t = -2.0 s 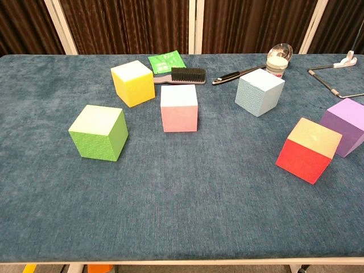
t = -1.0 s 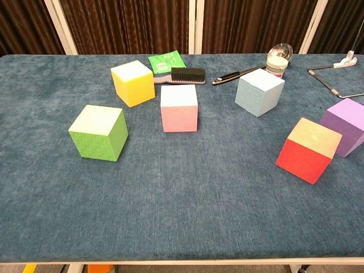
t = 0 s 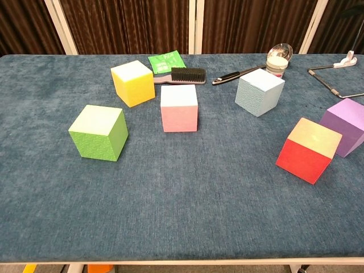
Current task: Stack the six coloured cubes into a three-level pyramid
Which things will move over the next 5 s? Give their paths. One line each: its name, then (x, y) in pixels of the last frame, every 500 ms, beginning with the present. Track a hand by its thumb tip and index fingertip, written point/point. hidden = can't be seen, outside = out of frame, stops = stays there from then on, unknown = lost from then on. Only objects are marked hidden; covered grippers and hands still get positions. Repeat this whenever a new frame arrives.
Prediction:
light blue cube: (260, 92) (260, 92) (260, 92) (259, 92) (255, 91) (256, 85) (259, 84) (237, 95) (224, 97) (217, 101) (216, 102)
right robot hand: (363, 63)/(340, 15) (308, 84)/(276, 37) (281, 95)/(247, 54) (270, 99)/(236, 61) (264, 99)/(231, 59) (265, 93)/(233, 47) (264, 91)/(236, 43) (238, 103)/(215, 54) (224, 106)/(202, 58) (217, 110)/(195, 62) (216, 111)/(192, 63)

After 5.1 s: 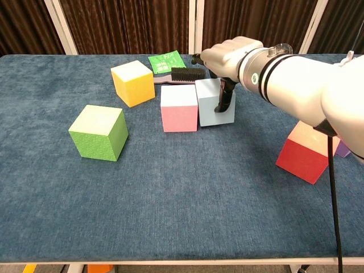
right robot hand: (216, 111)/(192, 63) (216, 113)/(192, 65) (217, 115)/(192, 65) (218, 114)/(194, 64) (246, 86)/(224, 33) (258, 104)/(239, 57) (237, 113)/(219, 67) (233, 110)/(214, 64) (246, 94)/(229, 47) (281, 47)/(273, 0) outside

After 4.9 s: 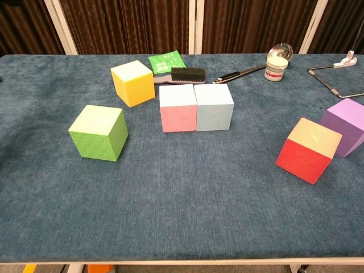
yellow cube: (134, 83) (134, 83) (134, 83) (134, 83) (129, 82) (117, 78) (105, 94) (110, 94) (112, 99) (111, 98) (103, 90)
green cube: (100, 133) (100, 133) (100, 133) (100, 133) (100, 133) (100, 133) (95, 134) (96, 133) (93, 138) (90, 146) (94, 141)
left robot hand: (1, 80)/(22, 3) (78, 76)/(88, 19) (123, 82)/(120, 35) (135, 84)/(127, 42) (132, 80)/(124, 40) (117, 75)/(115, 32) (106, 95)/(114, 46) (110, 94)/(118, 45) (116, 99)/(126, 51) (112, 93)/(125, 47) (103, 82)/(115, 38)

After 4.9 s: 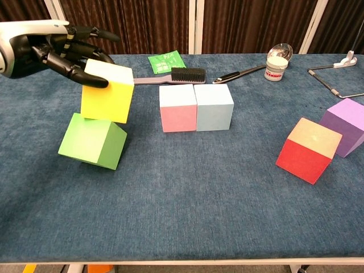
yellow cube: (107, 91) (87, 86) (75, 65) (103, 73) (124, 98) (126, 109) (122, 109) (123, 110) (124, 110) (137, 107) (143, 111)
green cube: (93, 141) (98, 140) stops
left robot hand: (107, 84)/(119, 39) (86, 77)/(99, 32) (74, 56)/(83, 11) (104, 66)/(100, 26) (127, 95)/(124, 54) (126, 109)/(131, 64) (119, 109)/(132, 68) (124, 112)/(141, 69) (128, 114)/(146, 67) (142, 110)/(160, 64) (147, 113)/(165, 68)

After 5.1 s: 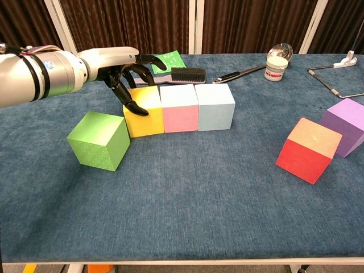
left robot hand: (148, 114)/(166, 69) (148, 114)/(165, 70) (149, 114)/(165, 71) (148, 115)/(166, 71) (146, 114)/(165, 70) (123, 106)/(142, 58) (72, 89)/(91, 33) outside outside outside outside
right robot hand: outside outside outside outside outside outside (354, 49)/(346, 3) (314, 63)/(301, 14) (260, 85)/(239, 39) (234, 103)/(207, 62) (227, 109)/(199, 70)

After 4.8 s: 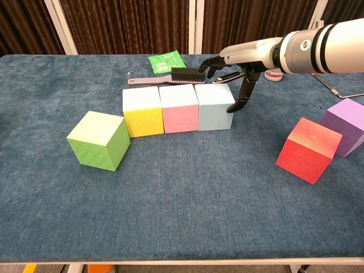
left robot hand: outside outside outside outside outside outside outside outside (51, 150)/(79, 84) (66, 154)/(94, 89) (78, 151)/(104, 86)
right robot hand: (227, 111)/(200, 71) (225, 107)/(198, 69) (226, 103)/(198, 65) (224, 105)/(194, 68) (222, 106)/(191, 70) (222, 109)/(189, 72) (234, 93)/(202, 49) (278, 56)/(255, 8) (336, 45)/(321, 0) (342, 56)/(320, 2) (344, 61)/(322, 9)

